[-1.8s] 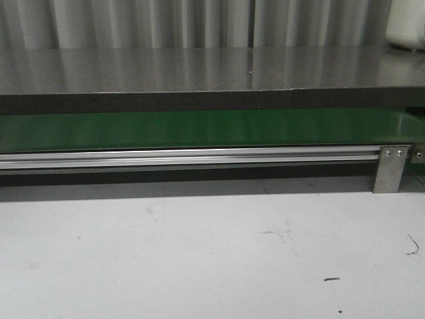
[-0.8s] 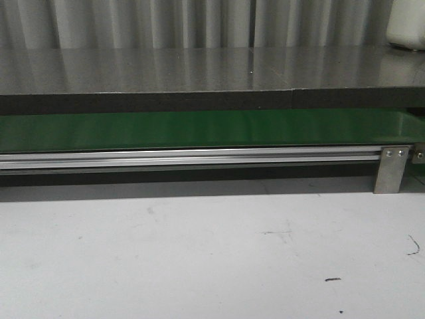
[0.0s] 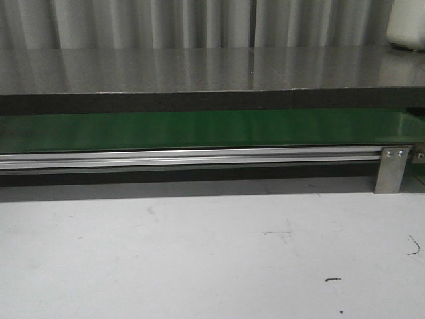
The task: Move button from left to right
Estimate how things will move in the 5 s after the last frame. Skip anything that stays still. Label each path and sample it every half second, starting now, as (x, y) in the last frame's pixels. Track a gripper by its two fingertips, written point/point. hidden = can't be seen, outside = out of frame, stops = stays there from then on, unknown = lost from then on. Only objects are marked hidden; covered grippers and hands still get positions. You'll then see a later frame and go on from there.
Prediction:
black push button with orange cap: hidden hidden hidden hidden hidden (37, 122) (62, 122) (91, 121) (117, 121) (143, 120) (171, 119)

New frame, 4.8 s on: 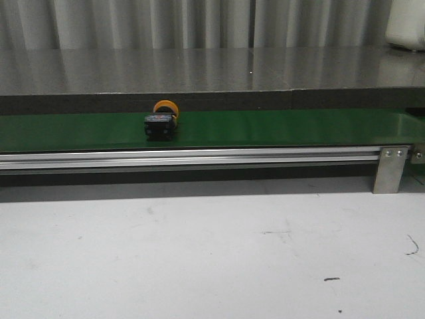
black push button with orange cap: (162, 120) (188, 119) (215, 118) (240, 118) (266, 117) (292, 116) (318, 116) (331, 116) (347, 110) (389, 77) hidden
right gripper: outside outside outside outside outside (387, 45)/(424, 45) (331, 80)/(387, 79) (324, 108)/(366, 107) (335, 124)/(363, 123) (377, 92)/(405, 92) outside

